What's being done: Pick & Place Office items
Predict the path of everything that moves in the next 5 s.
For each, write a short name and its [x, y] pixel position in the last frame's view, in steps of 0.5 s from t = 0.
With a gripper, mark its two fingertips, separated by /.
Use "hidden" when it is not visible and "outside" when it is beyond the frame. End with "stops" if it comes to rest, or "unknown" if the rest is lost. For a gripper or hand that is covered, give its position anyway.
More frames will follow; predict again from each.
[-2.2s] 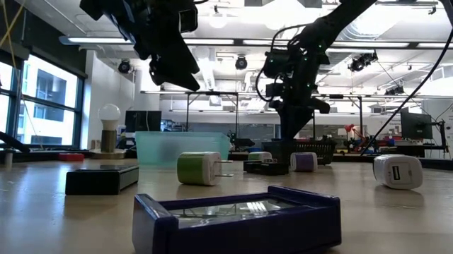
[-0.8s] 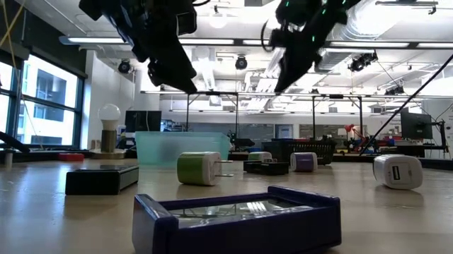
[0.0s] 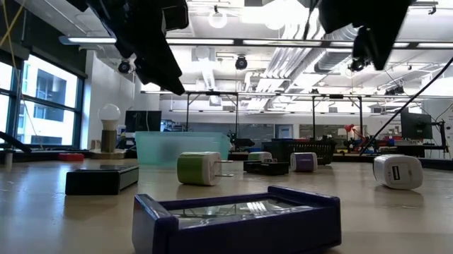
robot's left gripper: [182, 93]/[179, 78] [182, 92]/[176, 78] [185, 95]/[182, 82] [184, 94]/[181, 82] [186, 95]/[182, 83] [187, 94]/[183, 84] [188, 93]/[185, 82] [188, 93]/[185, 82] [188, 93]/[185, 82] [187, 112]/[183, 104] [187, 115]/[183, 107]
robot's right gripper: [382, 62]/[380, 69] [393, 56]/[389, 62] [387, 53]/[380, 61] [417, 31]/[398, 60] outside/[439, 78] outside outside outside outside outside outside

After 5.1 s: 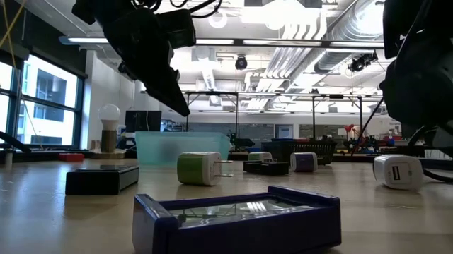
robot's left gripper: [187, 115]/[183, 107] [191, 112]/[188, 104] [211, 85]/[207, 77] [215, 8]/[211, 10] outside outside outside outside outside outside outside
robot's right gripper: outside outside/[442, 121] outside outside outside outside outside outside outside outside outside

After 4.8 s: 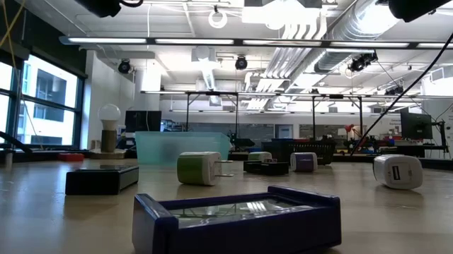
red USB wall charger: hidden hidden hidden hidden hidden hidden [218, 37] [212, 68] [201, 120] hidden hidden
robot's left gripper: outside outside outside outside outside outside [219, 5]/outside [199, 97]/[206, 95] [195, 128]/[202, 127] [186, 136]/[194, 136] [183, 150]/[192, 150]
robot's right gripper: outside outside outside outside outside outside outside outside outside outside/[286, 2] outside/[285, 5]

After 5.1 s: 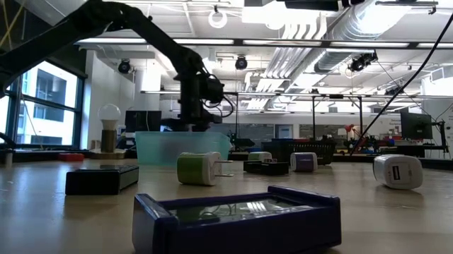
robot's left gripper: [184, 150]/[194, 150] [185, 144]/[196, 143] [165, 92]/[175, 91] [164, 73]/[164, 72] [118, 92]/[118, 87] [88, 104]/[92, 99] [71, 128]/[88, 128] [66, 133]/[87, 135] [52, 142]/[74, 144] [64, 143]/[83, 144] [63, 144]/[82, 144]
robot's right gripper: outside/[285, 6] outside/[285, 7] [278, 1]/[286, 8] outside/[284, 10] [283, 10]/[287, 19] [277, 12]/[280, 24] [277, 9]/[278, 23] [279, 7]/[277, 23] outside/[284, 11] stops

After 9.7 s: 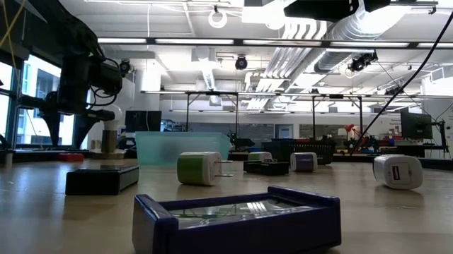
robot's left gripper: [54, 145]/[75, 146] [54, 145]/[75, 146] [59, 145]/[81, 146] [67, 145]/[88, 143] [67, 145]/[88, 143] [70, 146]/[90, 145] [66, 146]/[86, 146] [61, 146]/[82, 146] [54, 145]/[76, 147] [51, 147]/[72, 149] [44, 148]/[75, 150]

